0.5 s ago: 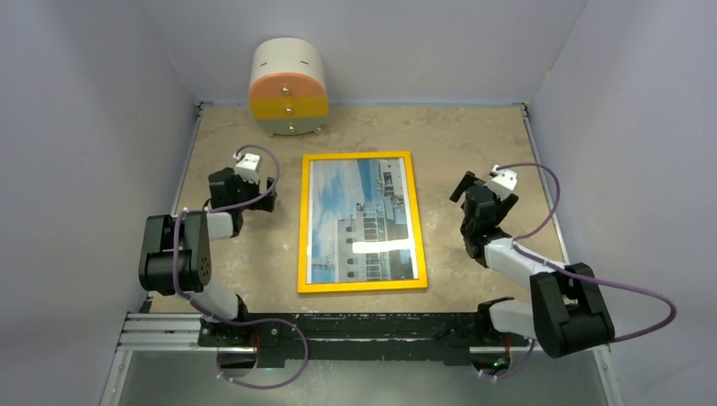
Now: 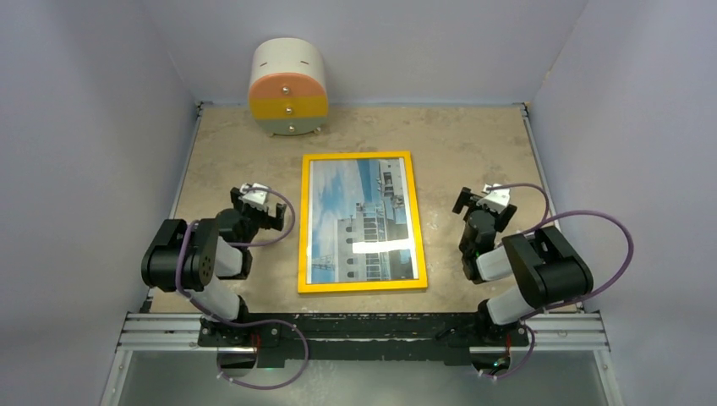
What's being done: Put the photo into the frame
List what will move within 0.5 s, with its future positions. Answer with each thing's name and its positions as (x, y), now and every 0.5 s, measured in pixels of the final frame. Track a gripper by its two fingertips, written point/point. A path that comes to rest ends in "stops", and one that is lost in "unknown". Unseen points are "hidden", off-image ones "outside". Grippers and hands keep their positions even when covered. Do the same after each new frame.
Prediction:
robot's left gripper: (255, 192)/(285, 203) (246, 183)/(278, 189)

